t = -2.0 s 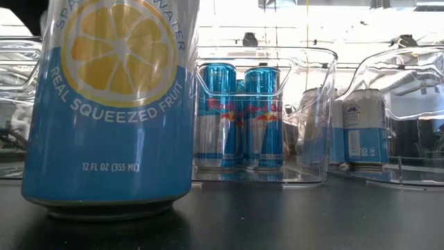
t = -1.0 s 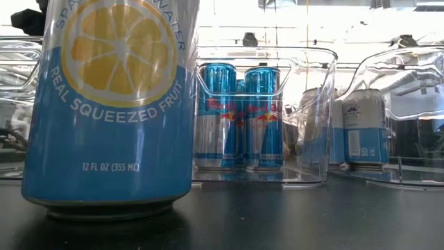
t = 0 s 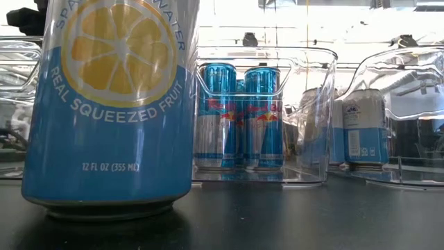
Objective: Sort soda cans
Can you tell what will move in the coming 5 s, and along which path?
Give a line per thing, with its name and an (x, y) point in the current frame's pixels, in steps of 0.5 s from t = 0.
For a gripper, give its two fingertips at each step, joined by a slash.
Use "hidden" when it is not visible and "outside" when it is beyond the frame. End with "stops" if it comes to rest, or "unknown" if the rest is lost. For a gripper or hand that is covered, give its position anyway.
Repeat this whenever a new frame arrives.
blue and white Spindrift lemon can: (113, 92) (113, 92) (113, 92) (113, 92) (113, 92) (113, 92) (112, 92) (111, 92) (111, 92) (98, 92) (98, 91)
robot's left gripper: (66, 83)/(95, 81) (60, 78)/(93, 77) (73, 49)/(103, 35) (53, 0)/outside outside outside outside outside outside outside outside
robot's right gripper: outside outside outside outside outside outside outside outside/(270, 18) outside/(209, 43) outside/(183, 77) (72, 5)/(172, 76)

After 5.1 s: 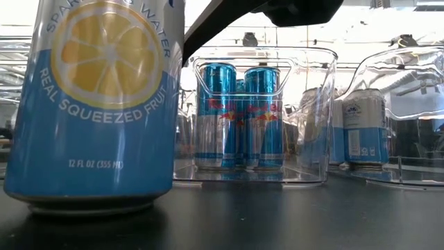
blue and white Spindrift lemon can: (99, 90) (97, 77) (105, 41) hidden hidden (364, 14) (362, 62) (360, 110) (359, 120) stops
robot's right gripper: (71, 3)/(172, 75) outside/(178, 49) outside/(179, 19) outside outside outside/(384, 4) (352, 53)/(379, 73) (337, 85)/(362, 102) (335, 87)/(360, 104) (337, 87)/(368, 108) (344, 87)/(374, 108)

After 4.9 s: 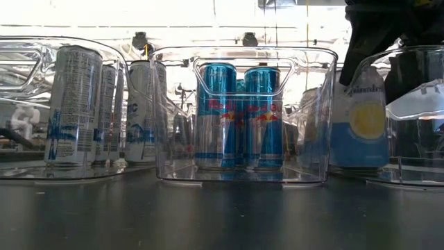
white Celsius Arctic Vibe can: hidden hidden hidden hidden hidden hidden hidden hidden hidden (147, 11) (121, 46)
robot's right gripper: (341, 87)/(372, 109) (353, 57)/(379, 77) outside/(438, 10) outside outside outside outside outside outside outside outside/(182, 0)

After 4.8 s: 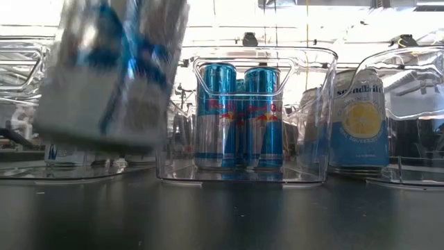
white Celsius Arctic Vibe can: (119, 28) (123, 73) (122, 76) (121, 76) (121, 76) (121, 76) (121, 77) (121, 78) (121, 78) (120, 76) (120, 48)
robot's left gripper: outside outside outside outside outside outside outside outside (156, 26)/outside (159, 24)/outside (158, 20)/outside
robot's right gripper: outside outside/(185, 10) outside/(184, 12) outside outside outside outside outside outside outside outside

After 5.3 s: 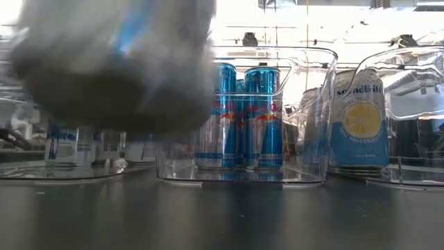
white Celsius Arctic Vibe can: (121, 7) (117, 26) (115, 51) (120, 87) (123, 102) (125, 103) (127, 104) (132, 103) (129, 105) (126, 107) (126, 107)
robot's left gripper: outside outside (117, 29)/(133, 16) (121, 68)/(142, 58) (124, 78)/(147, 66) (126, 80)/(148, 71) (125, 82)/(151, 73) (133, 64)/(158, 48) (125, 30)/(147, 6) outside outside

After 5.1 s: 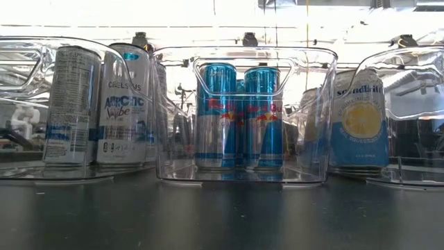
blue and white Spindrift lemon can: hidden hidden hidden hidden hidden hidden (425, 0) (420, 33) (414, 80) (411, 122) (411, 123)
robot's right gripper: outside outside outside outside outside outside outside outside (422, 60)/(433, 72) (400, 89)/(420, 96) (397, 77)/(417, 87)

